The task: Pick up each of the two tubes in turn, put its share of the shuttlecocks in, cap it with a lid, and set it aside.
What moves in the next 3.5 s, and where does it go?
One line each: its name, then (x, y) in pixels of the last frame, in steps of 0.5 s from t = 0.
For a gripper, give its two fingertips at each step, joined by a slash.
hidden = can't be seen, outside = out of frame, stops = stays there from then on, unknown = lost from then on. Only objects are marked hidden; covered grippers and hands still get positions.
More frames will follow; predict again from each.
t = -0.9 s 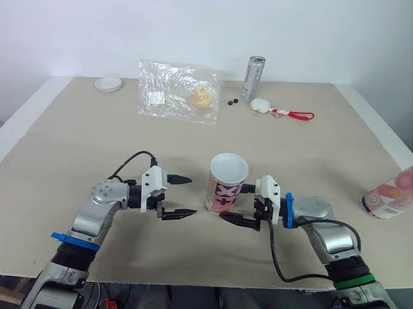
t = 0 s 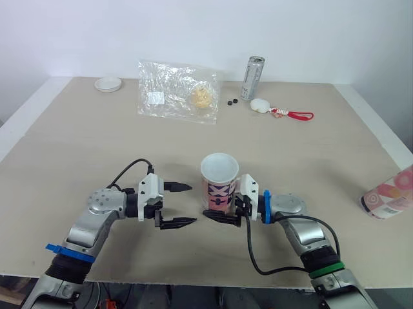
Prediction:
pink shuttlecock tube with purple cross pattern: (219, 183) (252, 174) (286, 165) (332, 165) (345, 166) (340, 169) stops
left gripper: (192, 188)/(197, 220) (195, 187)/(199, 219) (198, 185)/(202, 218) (204, 181)/(210, 213) (208, 177)/(216, 210) (208, 178)/(216, 210) (210, 180)/(217, 212) (198, 182)/(204, 213)
right gripper: (203, 212)/(207, 188) (227, 196)/(240, 178) (250, 179)/(273, 168) (292, 173)/(319, 169) (306, 171)/(335, 171) (303, 183)/(335, 183) (304, 205)/(335, 207) (252, 210)/(272, 187)

